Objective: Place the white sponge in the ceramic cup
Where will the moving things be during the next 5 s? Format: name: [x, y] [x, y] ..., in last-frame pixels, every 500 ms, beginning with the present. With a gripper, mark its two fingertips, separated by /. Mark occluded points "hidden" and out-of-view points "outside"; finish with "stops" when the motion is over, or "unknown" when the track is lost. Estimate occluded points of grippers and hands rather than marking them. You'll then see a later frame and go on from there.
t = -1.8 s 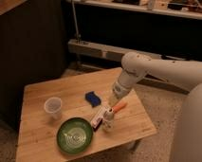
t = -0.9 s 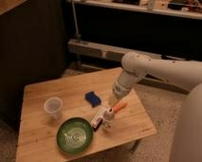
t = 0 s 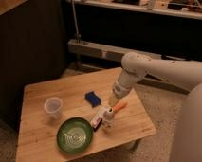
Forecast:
robot's right gripper: [111, 105]/[109, 107] [111, 105]/[109, 107] [105, 94]/[104, 95] [96, 79]/[89, 84] [95, 78]/[81, 88] [96, 83]/[83, 91] [96, 88]/[84, 95] [95, 90]/[82, 98] [92, 92]/[80, 101] [91, 92]/[78, 101] [91, 93]/[78, 102]

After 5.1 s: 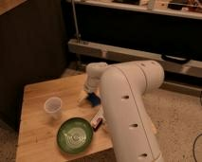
blue and white sponge: [93, 99] [92, 100] [91, 101] [93, 96] [90, 88] [76, 87] [60, 89] [52, 91] [49, 95] [47, 102] [47, 102]
robot's right gripper: [91, 93]/[78, 102] [89, 96]/[81, 101] [86, 97]/[83, 99] [87, 93]/[83, 96] [85, 83]/[82, 85] [70, 83]/[69, 86] [55, 87]/[55, 90] [46, 90]/[47, 94] [44, 94]/[45, 97] [40, 100]/[42, 105] [39, 95]/[43, 108]

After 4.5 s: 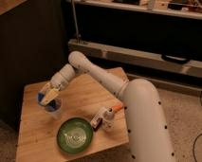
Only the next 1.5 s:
blue and white sponge: [47, 102] [47, 102] [48, 102] [52, 103]
robot's right gripper: [40, 100]/[42, 105] [39, 95]/[43, 108] [40, 94]/[44, 107] [46, 91]/[47, 105]

